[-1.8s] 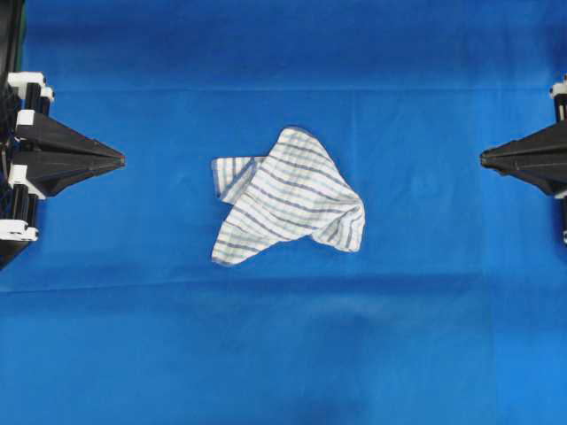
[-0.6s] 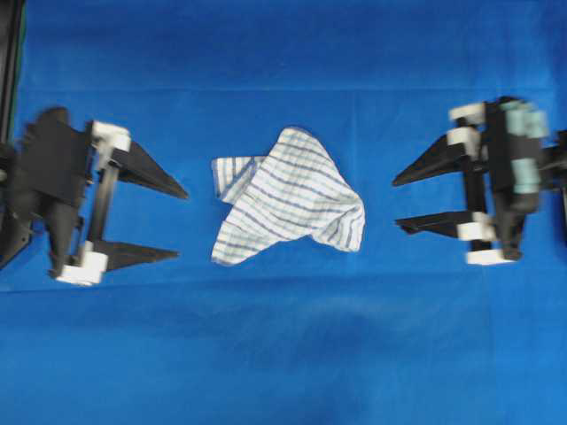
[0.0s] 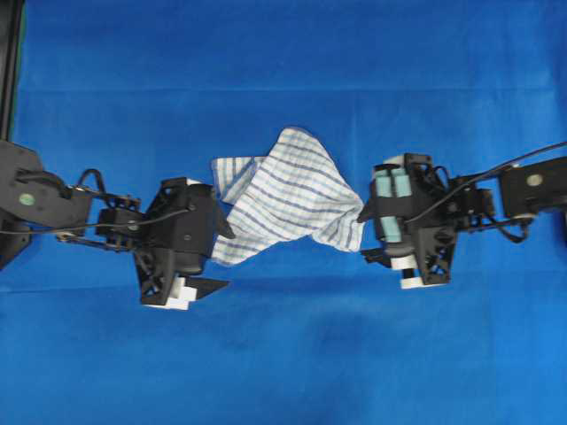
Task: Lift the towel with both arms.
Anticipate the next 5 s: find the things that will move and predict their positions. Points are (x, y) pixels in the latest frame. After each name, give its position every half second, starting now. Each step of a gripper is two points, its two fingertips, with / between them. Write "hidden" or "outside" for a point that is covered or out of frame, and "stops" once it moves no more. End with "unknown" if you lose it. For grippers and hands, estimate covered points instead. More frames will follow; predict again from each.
white towel with blue stripes: (288, 197) (288, 194) (289, 189) (289, 180) (289, 172) (289, 165) (293, 179) (297, 202) stops
robot's left gripper: (239, 230)/(229, 290) (250, 232)/(243, 286) (242, 249)/(241, 254) (244, 241)/(243, 246) (227, 179)/(227, 185) (199, 147)/(199, 154) (204, 113)/(197, 184) (214, 118)/(205, 204) (257, 206)/(245, 275) (280, 237)/(271, 297) (279, 243)/(271, 300)
robot's right gripper: (366, 264)/(359, 210) (350, 265)/(345, 216) (346, 241)/(344, 223) (346, 232)/(344, 213) (363, 185)/(361, 159) (383, 146)/(382, 115) (380, 178)/(377, 84) (376, 187)/(372, 101) (367, 263)/(356, 197) (360, 277)/(350, 219) (355, 256)/(350, 202)

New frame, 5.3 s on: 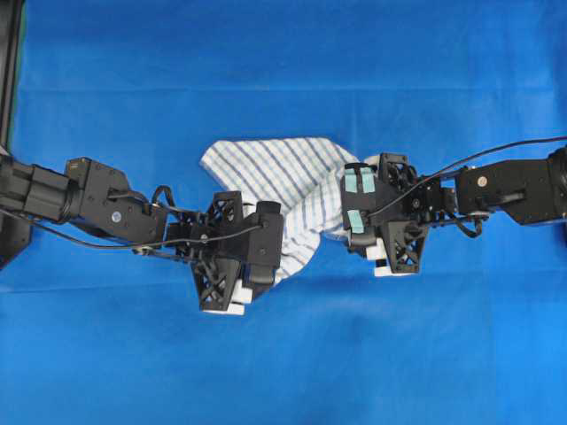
white towel with blue stripes: (296, 199) (291, 192) (291, 183) (296, 169) (299, 140) (299, 134) (311, 194) stops
robot's left gripper: (279, 244)/(273, 290) (277, 257)/(276, 263) (270, 217)/(269, 224) (231, 144)/(231, 152) (198, 87)/(198, 97) (201, 81)/(200, 101) (187, 33)/(186, 134) (234, 141)/(226, 220) (259, 187)/(252, 251) (265, 210)/(262, 266) (264, 216)/(261, 265)
robot's right gripper: (348, 253)/(344, 202) (345, 228)/(344, 211) (340, 209)/(339, 190) (357, 146)/(357, 121) (374, 94)/(375, 62) (371, 95)/(372, 63) (370, 130)/(372, 29) (377, 192)/(375, 112) (394, 241)/(391, 177) (387, 264)/(384, 208) (384, 270)/(383, 217)

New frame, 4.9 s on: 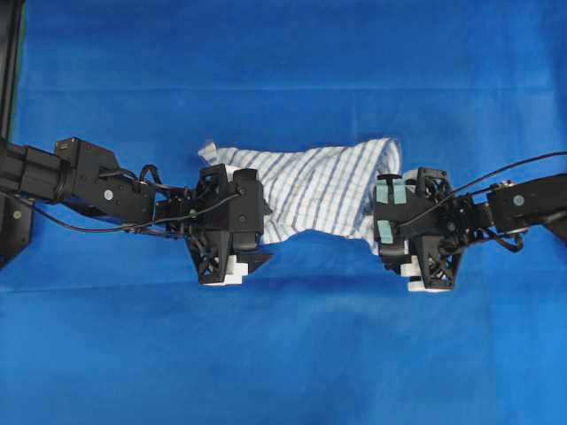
white towel with blue stripes: (308, 193) (307, 190) (303, 197) (299, 203) (302, 155) (303, 131) (306, 141) (317, 193) (319, 204) stops
robot's left gripper: (264, 215)/(261, 268) (260, 232)/(260, 237) (261, 225)/(261, 231) (255, 182)/(255, 189) (232, 123)/(232, 132) (219, 94)/(219, 103) (227, 63)/(223, 125) (223, 50)/(218, 148) (242, 134)/(238, 206) (244, 184)/(242, 243) (255, 198)/(254, 251)
robot's right gripper: (385, 270)/(384, 217) (381, 251)/(381, 232) (379, 242)/(379, 224) (397, 190)/(398, 167) (426, 125)/(430, 96) (442, 102)/(446, 70) (441, 114)/(447, 60) (437, 135)/(449, 35) (410, 184)/(417, 104) (384, 226)/(384, 161) (372, 223)/(373, 168)

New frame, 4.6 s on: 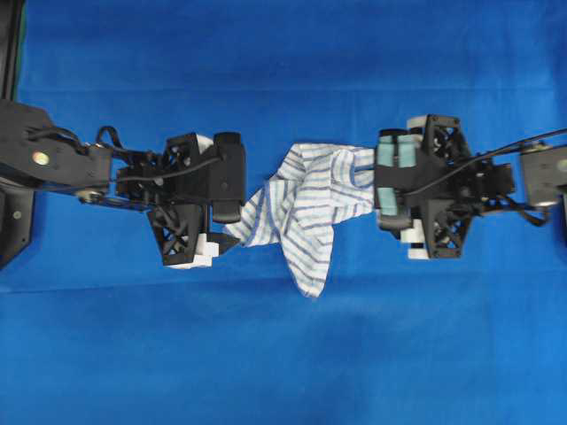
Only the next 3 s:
white towel with blue stripes: (319, 204) (318, 204) (316, 203) (311, 185) (306, 155) (304, 115) (303, 81)
robot's left gripper: (245, 189)/(243, 245) (254, 200)/(253, 252) (254, 208)/(253, 249) (245, 224)/(245, 229) (236, 174)/(236, 180) (222, 113)/(223, 120) (208, 67)/(208, 75)
robot's right gripper: (381, 226)/(382, 164) (370, 225)/(371, 171) (362, 222)/(363, 175) (363, 204)/(363, 182) (371, 153)/(375, 125) (386, 101)/(391, 65) (404, 73)/(409, 31)

